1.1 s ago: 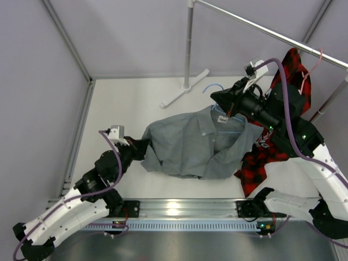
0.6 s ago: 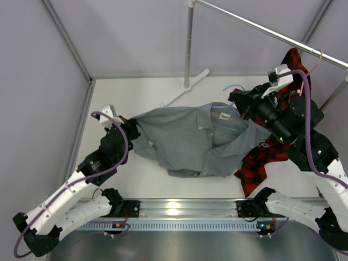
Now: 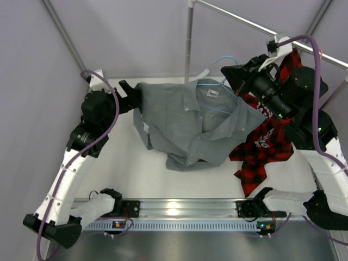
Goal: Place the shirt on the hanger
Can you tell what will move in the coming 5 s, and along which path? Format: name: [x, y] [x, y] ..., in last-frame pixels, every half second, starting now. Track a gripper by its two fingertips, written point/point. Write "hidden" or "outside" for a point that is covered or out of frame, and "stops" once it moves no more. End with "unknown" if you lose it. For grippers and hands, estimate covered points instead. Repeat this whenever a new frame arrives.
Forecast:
grey button-up shirt: [194, 123] [194, 127] [195, 135] [196, 143] [196, 150] [197, 155] [196, 155] [197, 153] [207, 136] [239, 115] [232, 130]
light blue hanger: [222, 92] [216, 96] [213, 106] [212, 118] [210, 129] [209, 137] [210, 136] [212, 132] [224, 102] [268, 59] [253, 65]
robot's left gripper: [120, 96]/[139, 91] [139, 63]/[155, 80] [186, 104]/[190, 125] [192, 120]/[192, 122] [191, 128]/[191, 129] [190, 135]/[190, 135] [191, 135]/[191, 135] [191, 131]/[191, 131] [153, 81]/[172, 91] [86, 103]/[108, 104] [108, 133]/[129, 131]
robot's right gripper: [223, 69]/[223, 69] [214, 71]/[214, 71] [207, 91]/[207, 91] [208, 99]/[208, 99] [225, 129]/[241, 110] [238, 167]/[247, 145] [224, 155]/[229, 138] [225, 143]/[225, 143] [236, 117]/[236, 117] [264, 90]/[264, 90] [245, 84]/[245, 84]

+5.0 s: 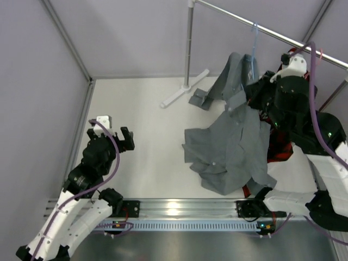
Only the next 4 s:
grey button-up shirt: [233, 130] [227, 117] [225, 119] [223, 123] stops
light blue hanger: [253, 66] [251, 46] [242, 44] [233, 47] stops
robot's left gripper: [110, 133]/[131, 132] [93, 137]/[113, 130] [93, 137]/[113, 130] [91, 137]/[112, 130] [102, 135]/[121, 130] [103, 134]/[123, 134] [93, 147]/[115, 147] [98, 149]/[120, 150] [98, 149]/[120, 150]
robot's right gripper: [247, 88]/[247, 88] [241, 57]/[241, 57] [231, 58]/[231, 58] [215, 59]/[222, 65] [230, 58]/[247, 71] [240, 139]/[260, 135] [261, 144]/[284, 142] [265, 146]/[288, 144] [264, 145]/[288, 144]

